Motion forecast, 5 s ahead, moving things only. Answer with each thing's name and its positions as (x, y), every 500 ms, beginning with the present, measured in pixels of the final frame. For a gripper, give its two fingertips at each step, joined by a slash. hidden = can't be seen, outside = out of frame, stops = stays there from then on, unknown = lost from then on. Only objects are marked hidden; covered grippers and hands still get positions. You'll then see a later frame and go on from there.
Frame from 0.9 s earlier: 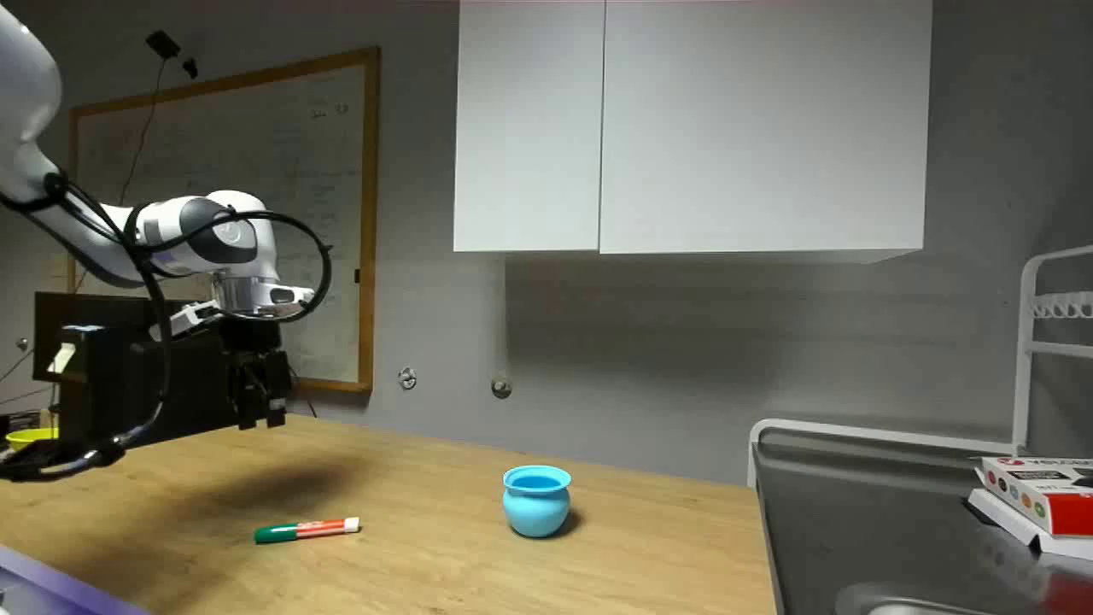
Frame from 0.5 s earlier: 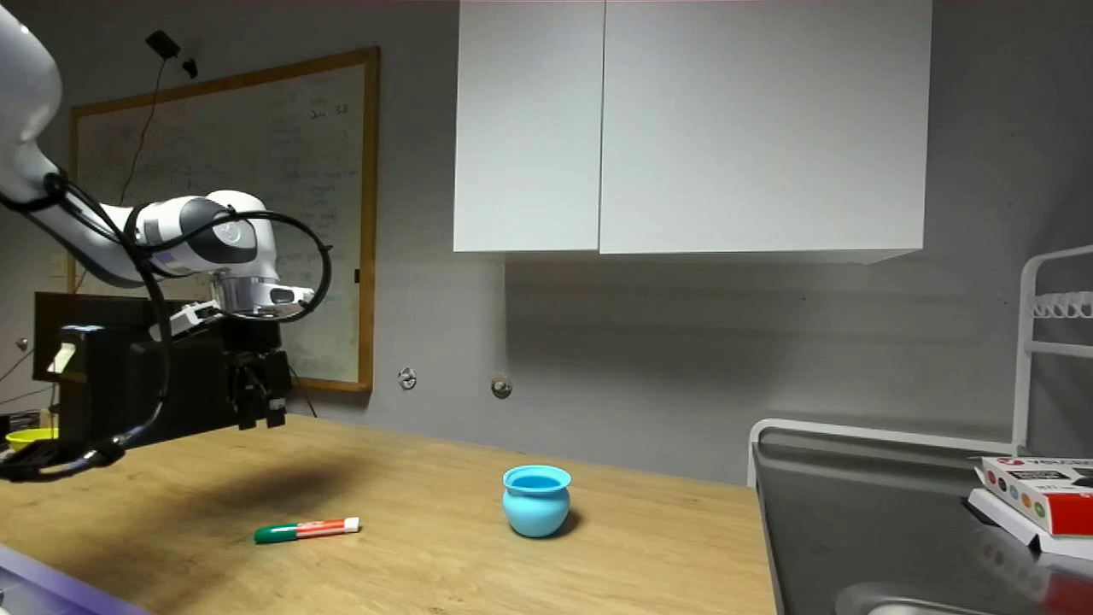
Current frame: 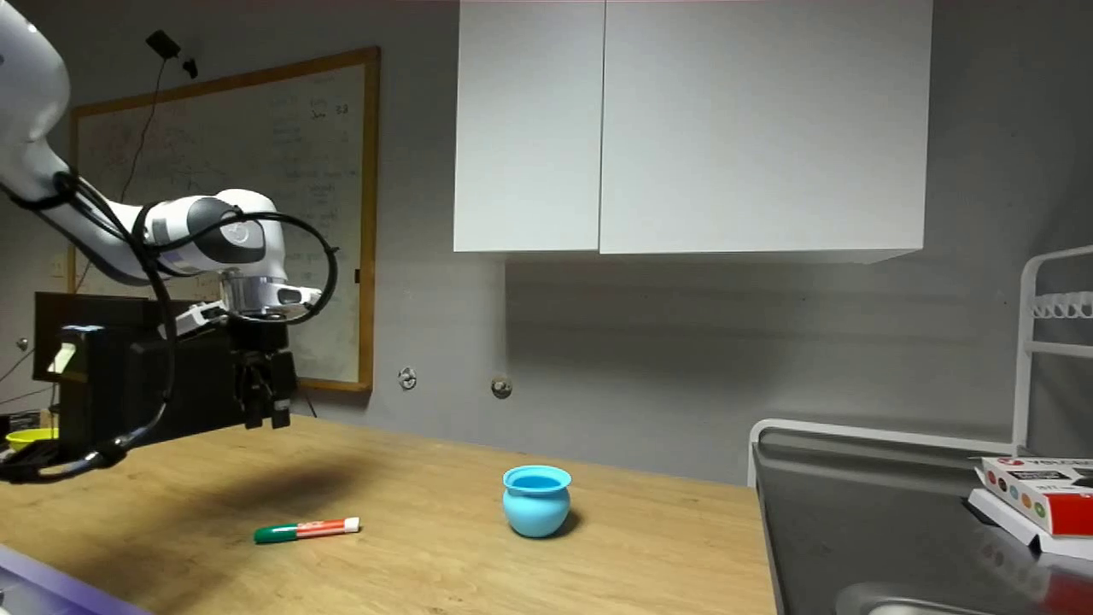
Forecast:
red marker with green cap: (306, 530) (306, 530) (306, 530) (306, 530) (306, 530) (306, 530) (306, 529) (313, 522) (319, 513) (354, 472) (418, 416)
gripper: (281, 425)/(256, 425) (289, 444)/(275, 431) (279, 482)/(280, 458) (275, 501)/(288, 474) (287, 518)/(305, 491) (295, 531)/(315, 505) (303, 538)/(321, 515) (314, 531)/(319, 523) (317, 526)/(321, 521) (351, 486)/(356, 480) (420, 420)/(426, 415)

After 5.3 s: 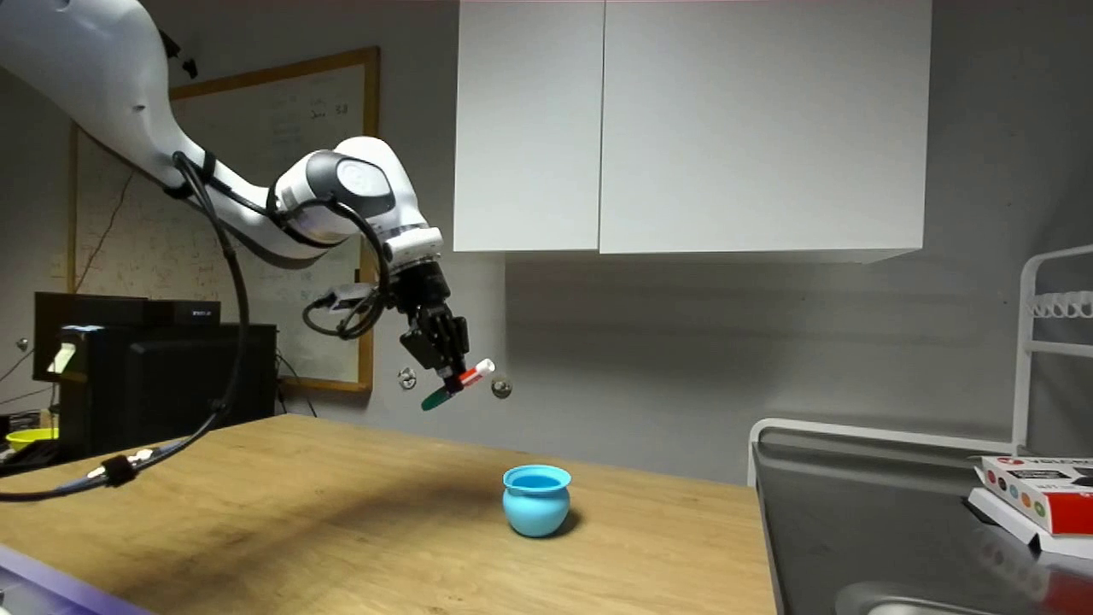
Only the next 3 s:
red marker with green cap: (458, 384) (505, 378) (545, 410) (567, 432) (564, 452) (557, 461) (548, 487)
gripper: (458, 392)/(464, 388) (506, 383)/(513, 380) (547, 416)/(554, 415) (570, 438)/(576, 438) (564, 460)/(570, 461) (561, 457)/(570, 458) (557, 438)/(582, 441)

